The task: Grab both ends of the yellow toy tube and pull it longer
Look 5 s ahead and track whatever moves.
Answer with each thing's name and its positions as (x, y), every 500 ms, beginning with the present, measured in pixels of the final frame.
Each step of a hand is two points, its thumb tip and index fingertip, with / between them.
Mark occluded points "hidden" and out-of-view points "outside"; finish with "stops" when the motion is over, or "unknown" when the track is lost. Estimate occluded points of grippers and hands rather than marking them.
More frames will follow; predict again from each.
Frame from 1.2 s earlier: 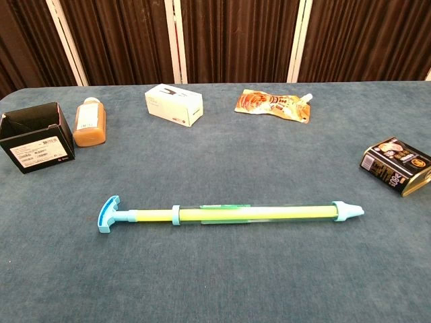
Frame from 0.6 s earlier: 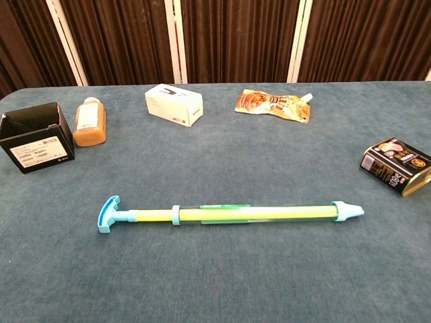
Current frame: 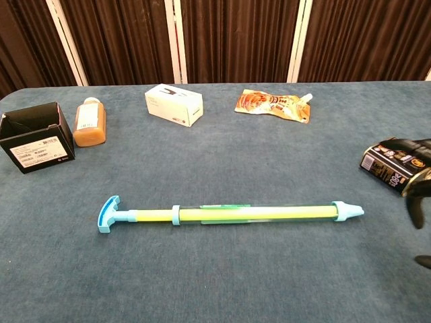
yellow and blue toy tube: (231, 214) (231, 214) (231, 214) (231, 214) (232, 213) (234, 213) (232, 215) (232, 214) (229, 213) (234, 201) (239, 183)
left robot hand: outside outside outside outside outside outside outside (90, 195)/(90, 168) (129, 221)/(128, 192) (139, 221)/(139, 200) (134, 204)/(136, 194)
right robot hand: (416, 258)/(419, 227) (348, 242)/(338, 214) (312, 228)/(298, 199) (306, 220)/(294, 195) (317, 219)/(310, 199) (319, 221)/(313, 203) (321, 223)/(314, 203) (319, 218)/(312, 198) (315, 213)/(309, 191) (318, 200)/(311, 178) (326, 182)/(320, 160)

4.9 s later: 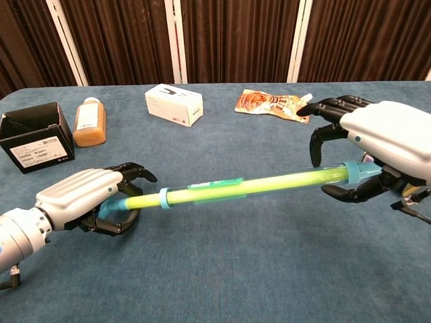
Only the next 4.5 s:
yellow and blue toy tube: (239, 188) (237, 171) (233, 160) (221, 155) (211, 154) (208, 152) (209, 153) (212, 156) (224, 169) (238, 189)
left robot hand: (137, 209)/(139, 198) (126, 192)/(127, 183) (110, 189)/(112, 178) (86, 187)/(89, 176) (64, 191)/(65, 180) (50, 197)/(51, 185) (44, 203)/(46, 190) (46, 208)/(48, 194) (47, 210)/(65, 188) (24, 215)/(61, 159)
right robot hand: (323, 188)/(316, 166) (336, 167)/(331, 145) (350, 149)/(346, 128) (364, 138)/(361, 117) (378, 127)/(375, 107) (388, 113)/(386, 94) (396, 105)/(394, 86) (398, 103)/(396, 84) (403, 120)/(393, 84) outside

